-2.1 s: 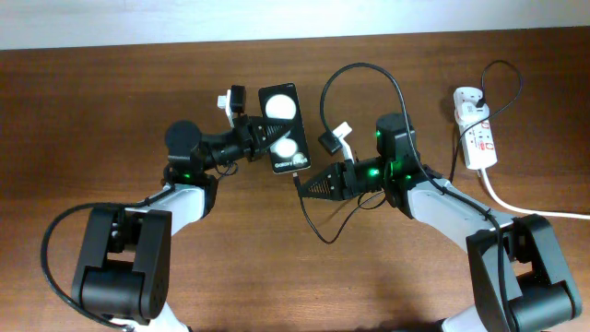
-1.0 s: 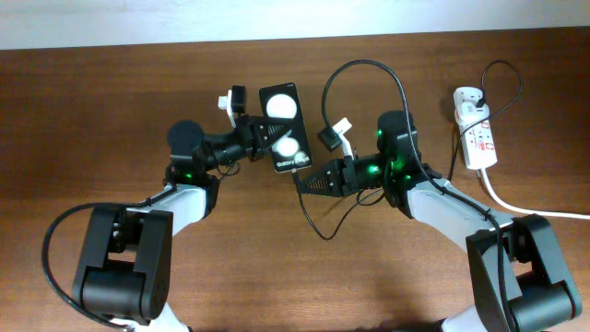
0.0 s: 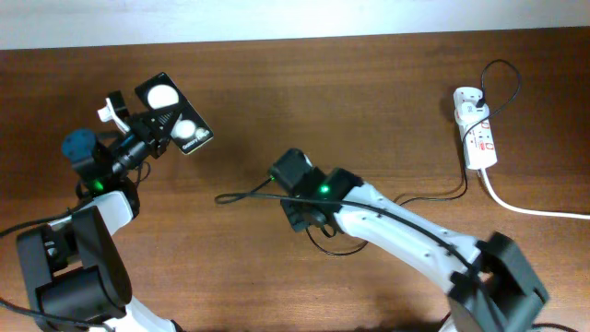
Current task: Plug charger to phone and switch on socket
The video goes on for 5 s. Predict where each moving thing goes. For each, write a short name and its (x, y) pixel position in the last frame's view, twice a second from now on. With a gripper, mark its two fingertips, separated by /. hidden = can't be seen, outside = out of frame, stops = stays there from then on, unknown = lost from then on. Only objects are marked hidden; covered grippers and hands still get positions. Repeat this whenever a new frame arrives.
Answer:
black smartphone: (174, 113) (174, 115) (197, 119) (238, 118) (263, 116) (271, 121) stops
black charger cable: (426, 196) (426, 196) (415, 183) (420, 182) stops
robot's left gripper: (185, 109)/(185, 109) (182, 112)/(182, 111) (183, 112)/(183, 112) (260, 116)/(260, 116) (270, 113)/(270, 113) (278, 116)/(278, 116) stops
robot's right gripper: (294, 212)/(315, 201) (310, 210)/(320, 205) (277, 197)/(277, 197) (304, 201)/(304, 201) (288, 185)/(288, 185) stops

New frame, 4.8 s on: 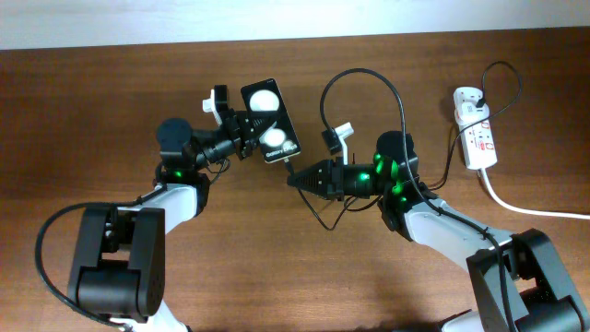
black smartphone: (271, 121) (271, 121) (271, 121) (272, 121) (273, 121) (273, 122) (274, 123) (275, 124) (277, 133) (275, 129) (281, 130)
robot's left gripper: (277, 116)/(277, 116) (278, 116)/(278, 116) (278, 116)/(278, 116) (279, 116)/(279, 116) (280, 117)/(280, 116) (280, 116)/(280, 116) (281, 120)/(281, 120) (282, 120)/(282, 119) (285, 132)/(285, 132) (282, 126)/(282, 126) (288, 126)/(288, 125)
robot's right gripper: (290, 181)/(290, 181) (290, 180)/(290, 181) (289, 180)/(289, 180) (289, 180)/(289, 180) (290, 180)/(290, 180) (289, 178)/(289, 178) (289, 181)/(289, 182) (289, 182)/(289, 182) (296, 182)/(298, 180) (299, 186)/(307, 184) (291, 190)/(294, 189)

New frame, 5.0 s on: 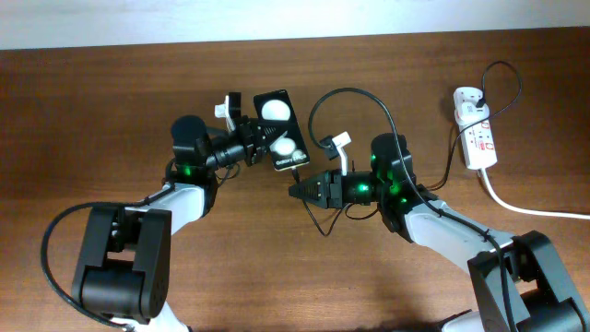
black smartphone: (281, 130) (281, 130) (281, 130) (281, 130) (280, 131) (285, 136) (281, 150) (273, 162) (265, 175) (261, 177) (259, 176)
robot's left gripper: (288, 126)/(288, 125) (288, 126)/(289, 126) (288, 126)/(289, 126) (289, 127)/(289, 126) (289, 128)/(289, 128) (293, 133)/(293, 133) (288, 147)/(288, 147) (277, 163)/(278, 163) (265, 178)/(283, 163) (226, 189)/(253, 164) (214, 137)/(255, 132)
robot's right gripper: (291, 190)/(294, 189) (300, 183)/(302, 182) (295, 193)/(297, 193) (295, 190)/(295, 190) (293, 189)/(293, 189) (291, 193)/(295, 191) (319, 170)/(329, 175) (320, 169)/(330, 174) (320, 171)/(333, 179) (347, 182)/(381, 186) (489, 151)/(489, 152)

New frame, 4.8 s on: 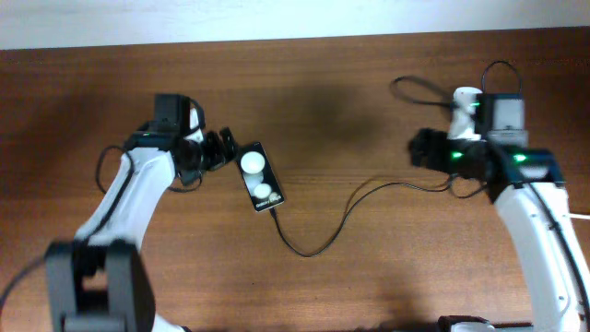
robot's left gripper: (205, 170)/(240, 151) (225, 138)/(267, 137) (225, 135)/(267, 134) (225, 135)/(267, 134) (225, 134)/(267, 133) (225, 134)/(267, 133) (231, 149)/(272, 148) (235, 158)/(275, 156) (242, 197)/(280, 216) (243, 193)/(281, 212) (219, 202)/(261, 224)
robot's right gripper: (413, 146)/(448, 155) (512, 138)/(512, 138) (486, 121)/(486, 121) (485, 121)/(485, 121) (481, 126)/(481, 126) (503, 141)/(503, 141) (473, 168)/(485, 170) (433, 195)/(491, 200) (418, 251)/(468, 245) (412, 252)/(459, 245) (411, 253)/(459, 245)

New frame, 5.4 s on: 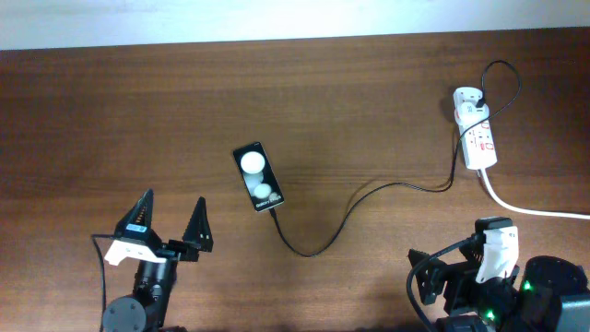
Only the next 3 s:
robot's left gripper: (150, 191)/(198, 197) (152, 214)/(193, 207) stops
robot's right gripper: (411, 253)/(459, 245) (411, 253)/(459, 245) (411, 253)/(459, 245) (413, 242)/(462, 233) (396, 212)/(441, 193) (384, 217)/(425, 199) (384, 217)/(425, 199)

